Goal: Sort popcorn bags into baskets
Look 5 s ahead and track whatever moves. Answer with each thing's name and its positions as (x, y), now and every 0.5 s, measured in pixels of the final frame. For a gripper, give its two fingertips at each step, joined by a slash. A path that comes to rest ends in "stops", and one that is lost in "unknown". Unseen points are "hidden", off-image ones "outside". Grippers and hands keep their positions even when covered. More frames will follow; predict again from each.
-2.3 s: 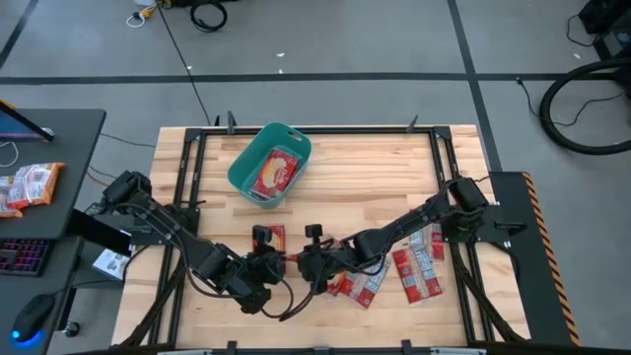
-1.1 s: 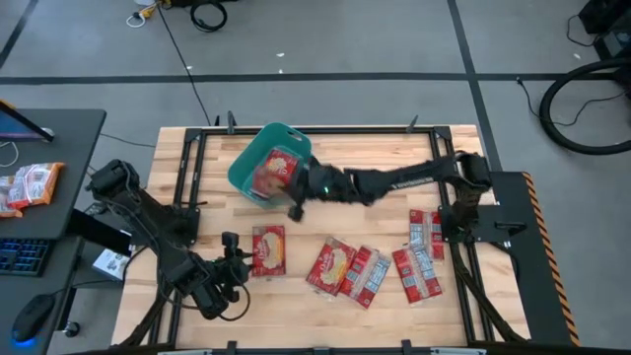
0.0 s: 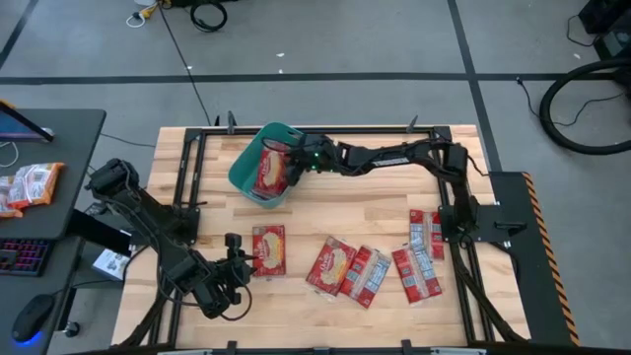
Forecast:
red popcorn bag: (268, 250) (268, 250) (268, 250) (269, 249) (265, 249) (272, 255) (283, 255) (291, 256) (293, 256) (295, 257) (303, 237)
robot's left gripper: (258, 258)/(258, 268) (260, 264)/(259, 274) (259, 268)/(251, 278) (262, 263)/(254, 272) (262, 274)/(261, 276) (269, 277)/(268, 277) (280, 264)/(280, 265) (292, 259)/(292, 259) (294, 263)/(294, 263) (296, 266)/(296, 266) (289, 253)/(288, 263)
robot's right gripper: (281, 161)/(286, 155) (293, 184)/(296, 175) (307, 221)/(310, 211) (309, 232)/(312, 221) (310, 242)/(312, 232) (306, 260)/(306, 249) (302, 272)/(301, 260) (303, 272)/(301, 260) (302, 263)/(301, 254) (302, 261)/(302, 259) (310, 241)/(310, 240)

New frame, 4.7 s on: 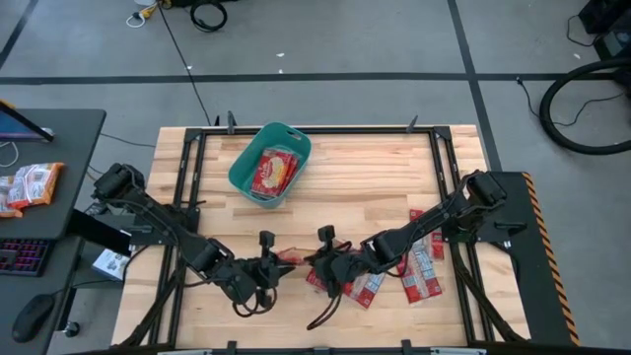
red popcorn bag: (296, 257) (308, 223) (296, 196) (279, 174) (276, 162) (269, 170) (265, 175) stops
robot's left gripper: (296, 264)/(296, 267) (278, 245)/(278, 254) (264, 235)/(264, 244) (254, 230)/(253, 239) (249, 238)/(248, 247) (250, 236)/(249, 245) (250, 236)/(249, 245) (249, 235)/(248, 244) (249, 239)/(248, 247) (267, 255)/(266, 263) (284, 263)/(283, 274)
robot's right gripper: (304, 259)/(304, 257) (316, 226)/(316, 225) (303, 196)/(304, 194) (283, 179)/(284, 177) (284, 154)/(284, 152) (264, 179)/(266, 172) (256, 182)/(258, 174) (276, 198)/(277, 189) (305, 233)/(303, 223) (337, 264)/(335, 254) (368, 275)/(367, 266)

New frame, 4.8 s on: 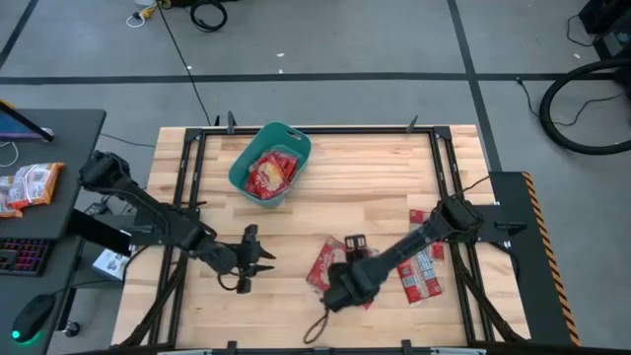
red popcorn bag: (331, 266) (331, 266) (331, 266) (333, 263) (334, 262) (333, 263) (330, 261) (326, 254) (321, 242) (316, 231) (288, 195)
robot's left gripper: (276, 259)/(275, 268) (297, 267)/(294, 281) (318, 278)/(313, 294) (321, 270)/(315, 284) (314, 273)/(314, 273) (313, 278)/(313, 278) (316, 275)/(316, 275) (316, 278)/(316, 278) (309, 275)/(307, 283) (291, 270)/(290, 279) (271, 269)/(271, 278)
robot's right gripper: (356, 267)/(354, 257) (378, 285)/(378, 277) (378, 300)/(380, 292) (358, 298)/(359, 292) (341, 293)/(341, 288) (339, 297)/(337, 288) (338, 293)/(335, 279) (332, 273)/(331, 268) (331, 272)/(331, 272) (329, 247)/(329, 247) (303, 204)/(303, 203)

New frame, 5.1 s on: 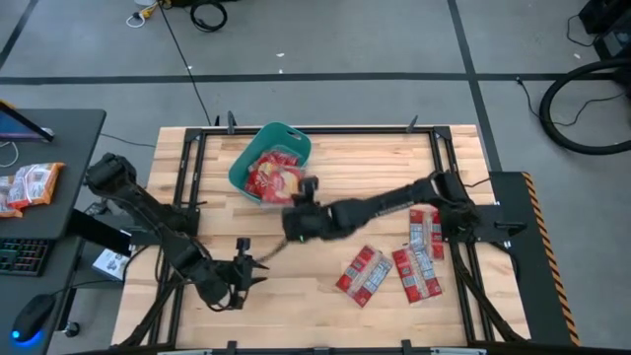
red popcorn bag: (282, 186) (270, 163) (267, 173) stops
red popcorn bag: (364, 276) (364, 276) (364, 276) (364, 276) (364, 276) (364, 276) (364, 275) (353, 266) (329, 246) (321, 241) (319, 240)
robot's left gripper: (269, 270)/(268, 279) (266, 273)/(265, 282) (273, 267)/(273, 276) (273, 271)/(272, 280) (273, 270)/(272, 279) (280, 257)/(281, 266) (290, 257)/(290, 265) (299, 259)/(298, 267) (295, 259)/(294, 267) (296, 254)/(293, 269) (309, 247)/(304, 261)
robot's right gripper: (294, 196)/(294, 196) (281, 168)/(281, 167) (277, 170)/(278, 165) (273, 181)/(273, 173) (308, 213)/(308, 205) (343, 260)/(343, 251) (368, 295)/(368, 286) (371, 287)/(372, 279) (328, 253)/(327, 246) (342, 260)/(342, 254) (351, 276)/(352, 270)

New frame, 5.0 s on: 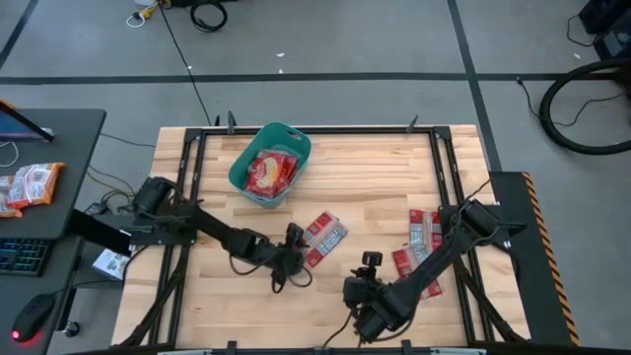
red popcorn bag: (319, 240) (320, 238) (319, 240) (325, 250) (328, 263) (324, 261) (314, 263) (308, 266) (297, 227) (283, 181) (267, 146)
robot's left gripper: (309, 247)/(304, 261) (307, 249)/(302, 257) (304, 253)/(304, 253) (311, 262)/(311, 262) (316, 274)/(316, 275) (310, 269)/(306, 280) (305, 258)/(301, 273) (302, 264)/(301, 266) (281, 232)/(280, 235) (276, 168)/(277, 170) (261, 151)/(263, 152)
robot's right gripper: (351, 276)/(352, 270) (349, 283)/(350, 276) (338, 290)/(338, 283) (331, 281)/(331, 270) (327, 271)/(327, 264) (325, 266)/(326, 263) (312, 265)/(313, 262) (311, 269)/(312, 264) (321, 261)/(322, 255) stops

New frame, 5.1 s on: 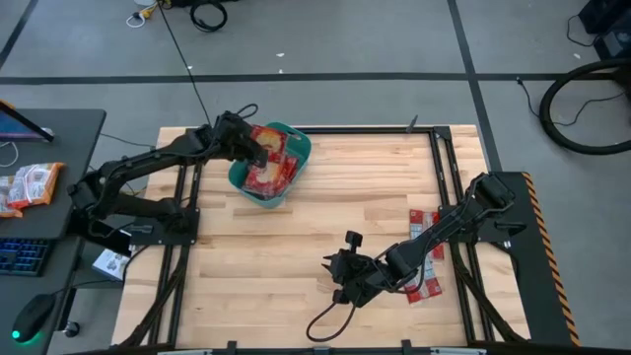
red popcorn bag: (264, 139) (271, 147) (278, 151) stops
red popcorn bag: (417, 274) (417, 274) (417, 274) (417, 274) (417, 274) (414, 276) (410, 279) (353, 272) (349, 270) (340, 269) (331, 268)
red popcorn bag: (426, 235) (426, 235) (426, 235) (426, 235) (426, 235) (426, 235) (426, 237) (403, 243) (399, 241) stops
robot's left gripper: (262, 152)/(264, 152) (260, 154)/(267, 158) (268, 157)/(274, 168) (282, 196)/(284, 209) (282, 218)/(283, 232) (280, 231)/(280, 245) (280, 231)/(279, 246) (280, 231)/(280, 246) (294, 252)/(291, 267) (307, 260)/(303, 273) (315, 268)/(310, 281)
robot's right gripper: (323, 264)/(324, 258) (322, 266)/(324, 260) (323, 267)/(324, 261) (328, 272)/(329, 266) (386, 276)/(387, 270) (419, 257)/(420, 253) (416, 254)/(417, 251) (349, 250)/(350, 247) (360, 266)/(360, 264) (374, 270)/(374, 268) (352, 278)/(352, 277)

